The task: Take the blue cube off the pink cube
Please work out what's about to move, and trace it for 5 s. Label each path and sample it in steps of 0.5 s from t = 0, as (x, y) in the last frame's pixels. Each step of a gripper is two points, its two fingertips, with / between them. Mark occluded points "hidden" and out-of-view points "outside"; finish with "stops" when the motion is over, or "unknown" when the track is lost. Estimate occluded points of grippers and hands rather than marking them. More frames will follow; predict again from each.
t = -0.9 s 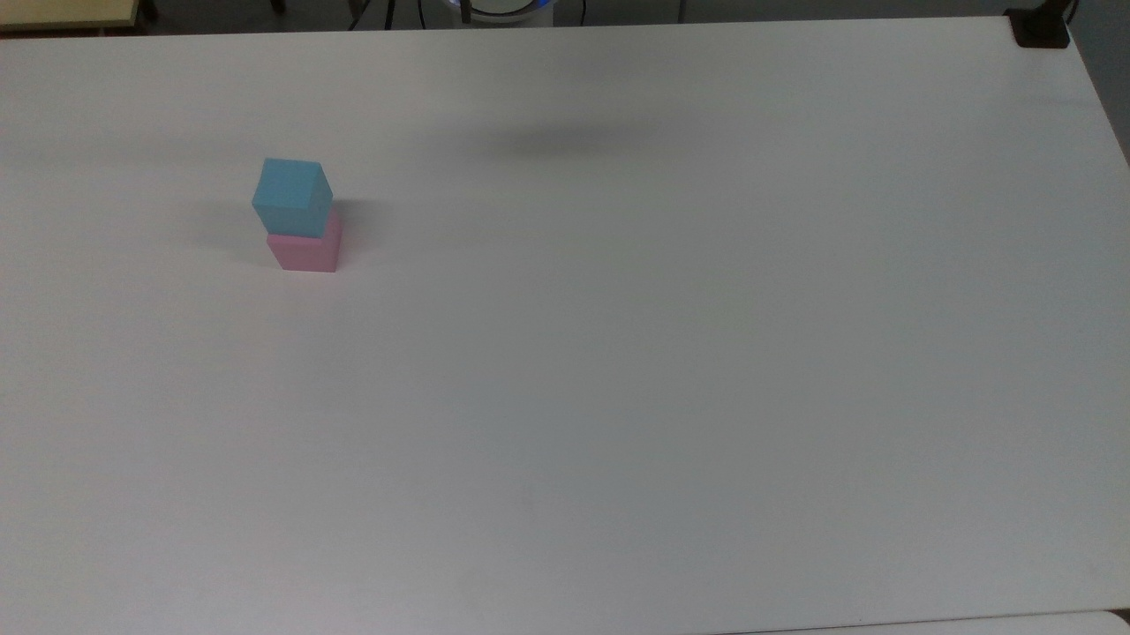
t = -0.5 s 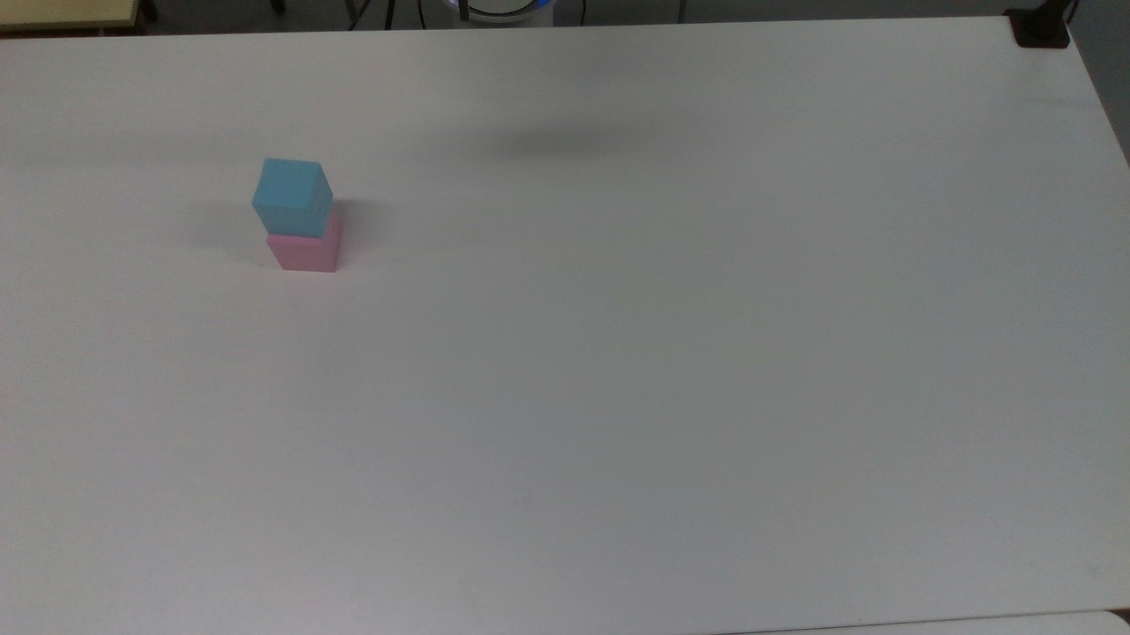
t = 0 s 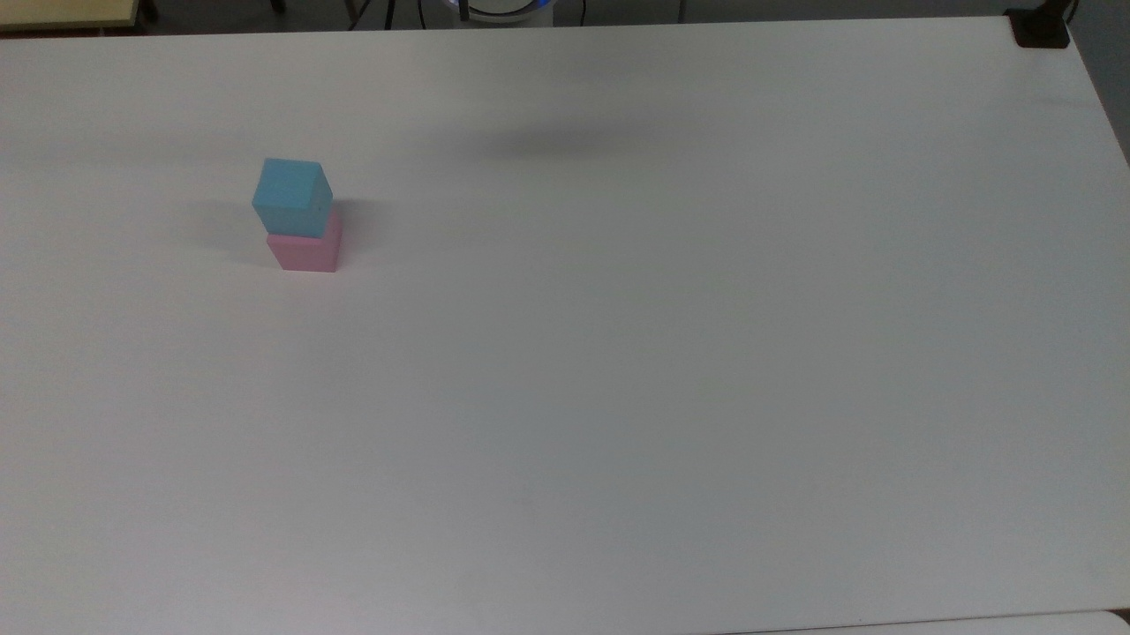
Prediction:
blue cube: (293, 198) (293, 198) (293, 198) (293, 198) (293, 198) (293, 198) (289, 200) (265, 206) (266, 314) (271, 388) (272, 400)
gripper: (359, 17)/(458, 17) (360, 20)/(459, 19) (360, 30)/(458, 23) (300, 38)/(400, 35) (210, 114)/(301, 119) (239, 179)/(321, 184) (266, 201)/(328, 202) (238, 204)/(293, 204) (227, 294)/(283, 294) (249, 398)/(302, 398) (218, 390)/(306, 391)

